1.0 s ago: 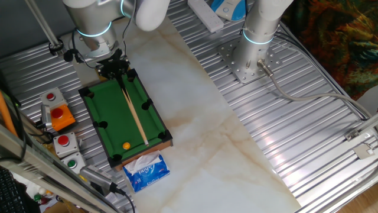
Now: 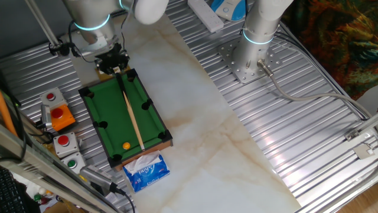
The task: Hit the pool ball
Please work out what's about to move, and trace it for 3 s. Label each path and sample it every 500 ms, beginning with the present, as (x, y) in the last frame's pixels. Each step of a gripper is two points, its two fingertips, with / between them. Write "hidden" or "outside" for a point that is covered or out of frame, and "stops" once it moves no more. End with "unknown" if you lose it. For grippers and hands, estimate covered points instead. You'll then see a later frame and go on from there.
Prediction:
gripper: (121, 73)/(116, 75) (121, 69)/(117, 70) (120, 67)/(120, 67) (121, 65)/(121, 65) (121, 64)/(121, 64) (124, 68)/(124, 68) (125, 70)/(125, 70)

